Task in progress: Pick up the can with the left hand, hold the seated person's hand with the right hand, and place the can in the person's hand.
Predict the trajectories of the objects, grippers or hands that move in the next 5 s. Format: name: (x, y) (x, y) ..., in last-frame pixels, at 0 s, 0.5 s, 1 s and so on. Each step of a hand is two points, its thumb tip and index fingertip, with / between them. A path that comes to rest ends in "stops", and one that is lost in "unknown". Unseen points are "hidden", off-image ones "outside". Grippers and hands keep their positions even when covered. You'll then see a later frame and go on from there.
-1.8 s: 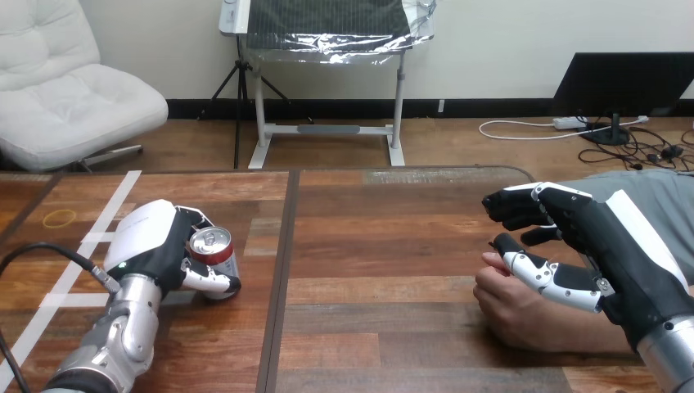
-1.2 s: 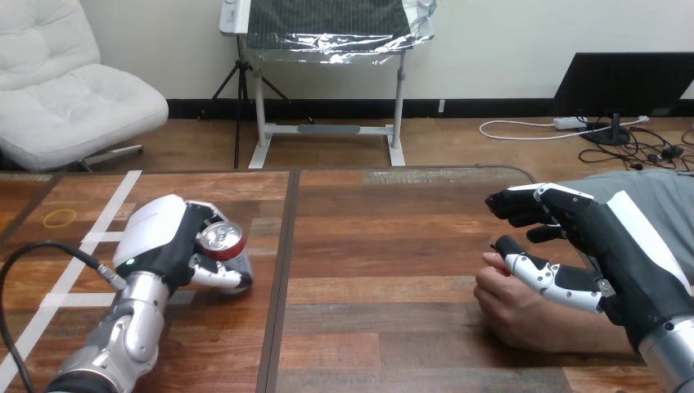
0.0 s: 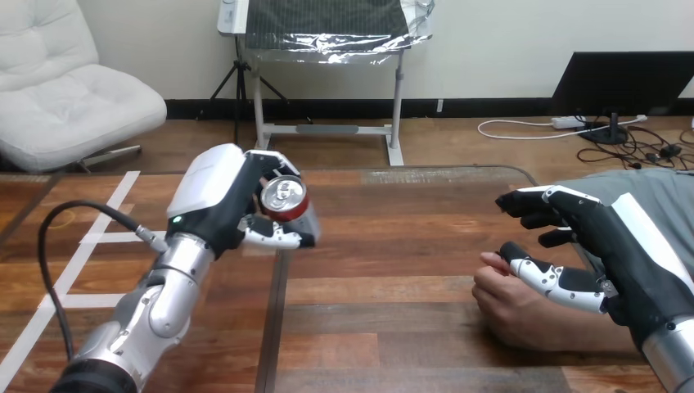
red and silver can: (291, 211) (311, 215) (331, 214) (359, 206) (379, 204) (380, 212) (376, 221) (374, 227) (373, 230) (372, 233) (385, 225)
left robot hand: (312, 241)/(300, 178) (334, 245)/(327, 191) (356, 244)/(347, 189) (385, 236)/(375, 180) (407, 235)/(395, 179) (407, 243)/(395, 187) (401, 252)/(391, 198) (398, 257)/(388, 203) (397, 259)/(385, 205) (396, 262)/(383, 207) (408, 252)/(395, 198)
right robot hand: (503, 248)/(497, 201) (502, 254)/(502, 192) (519, 277)/(524, 189) (550, 300)/(546, 201) (592, 328)/(579, 226) (610, 343)/(592, 243) (622, 355)/(598, 255) (627, 363)/(598, 264) (626, 368)/(595, 269) (626, 372)/(591, 274) (622, 373)/(588, 277)

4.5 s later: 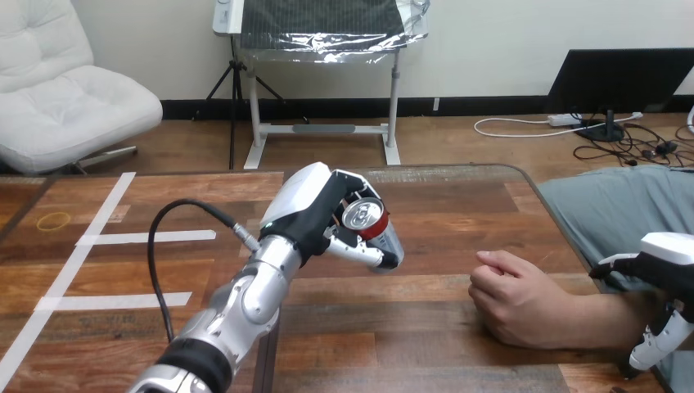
red and silver can: (372, 233) (385, 225) (399, 216) (415, 203) (432, 189) (448, 171) (455, 164) stops
left robot hand: (396, 262)/(383, 207) (408, 252)/(395, 198) (422, 243)/(409, 186) (439, 231)/(426, 174) (455, 218)/(444, 158) (472, 201)/(461, 138) (478, 194)/(468, 130) stops
right robot hand: (626, 372)/(591, 274) (622, 373)/(588, 277) (617, 375)/(581, 280) (613, 375)/(577, 282) (608, 376)/(569, 284) (602, 374)/(564, 284) (600, 376)/(562, 286) (600, 379)/(564, 288) (601, 383)/(565, 289) (606, 385)/(571, 291) (615, 386)/(583, 293)

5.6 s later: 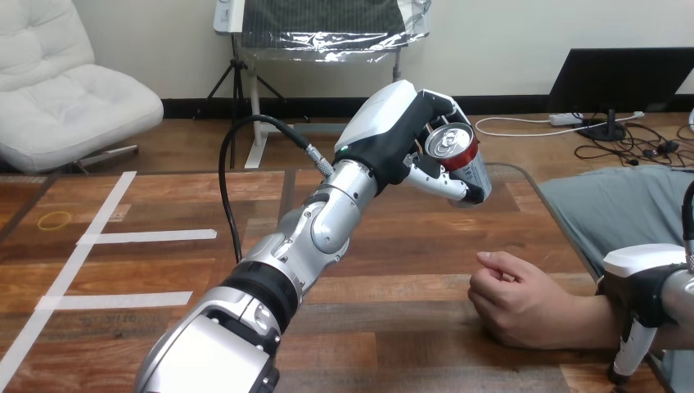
right robot hand: (614, 380)/(596, 291) (611, 373)/(591, 293) (613, 371)/(590, 292) (613, 375)/(591, 293) (613, 376)/(591, 293) (613, 376)/(591, 293) (613, 375)/(593, 292) (613, 372)/(595, 288) (609, 359)/(594, 276) (605, 344)/(592, 261) (601, 324)/(588, 239)
human hand: (477, 255)/(502, 278) (475, 255)/(501, 279) (475, 255)/(500, 279) (474, 258)/(500, 281) (475, 258)/(499, 279) (477, 254)/(493, 277) (494, 236)/(468, 267) (510, 221)/(450, 262) (515, 205)/(445, 248) (515, 187)/(441, 233) (505, 166)/(440, 217)

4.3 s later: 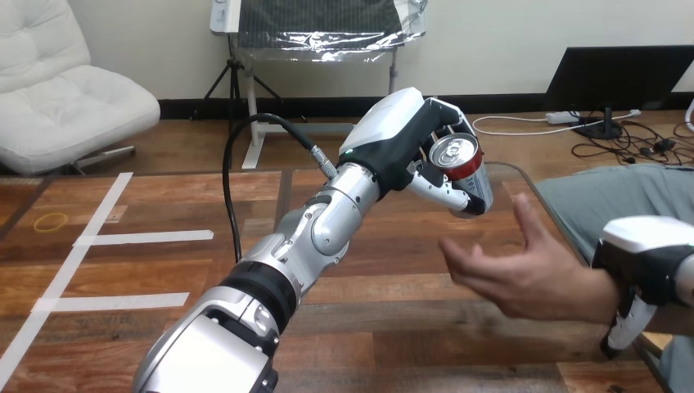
red and silver can: (462, 175) (464, 173) (466, 172) (468, 169) (474, 162) (479, 156) (483, 156) (485, 159) (486, 161) stops
left robot hand: (483, 207)/(475, 139) (485, 206)/(478, 137) (487, 204)/(481, 134) (490, 202)/(485, 131) (496, 196)/(492, 125) (501, 190)/(500, 119) (504, 191)/(503, 119) (506, 193)/(505, 121) (507, 195)/(506, 123) stops
right robot hand: (607, 352)/(593, 269) (603, 332)/(590, 248) (598, 312)/(586, 226) (595, 296)/(584, 208) (596, 293)/(585, 204) (598, 289)/(586, 200) (601, 290)/(587, 200) (603, 292)/(587, 201) stops
human hand: (518, 195)/(441, 240) (509, 174)/(441, 223) (500, 153)/(440, 207) (494, 134)/(440, 192) (501, 126)/(444, 185) (508, 118)/(448, 178) (512, 118)/(451, 178) (514, 121)/(452, 179) (516, 123)/(453, 181) stops

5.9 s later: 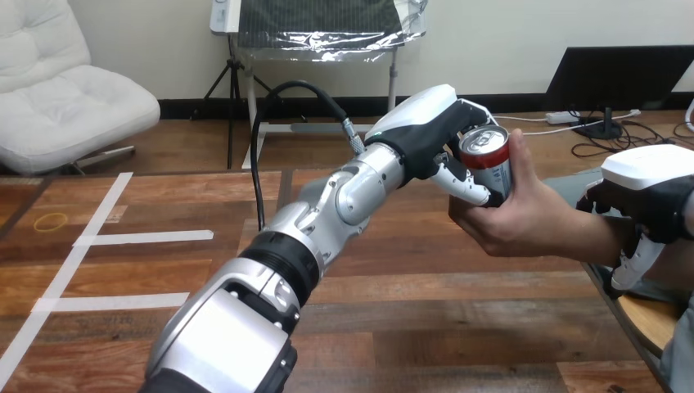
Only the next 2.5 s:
left robot hand: (501, 201)/(500, 128) (496, 205)/(502, 132) (485, 203)/(492, 131) (467, 195)/(477, 134) (450, 180)/(457, 119) (442, 170)/(447, 111)
human hand: (516, 130)/(455, 187) (514, 135)/(455, 185) (515, 138)/(457, 182) (516, 141)/(459, 182) (520, 140)/(463, 177) (523, 139)/(465, 176)

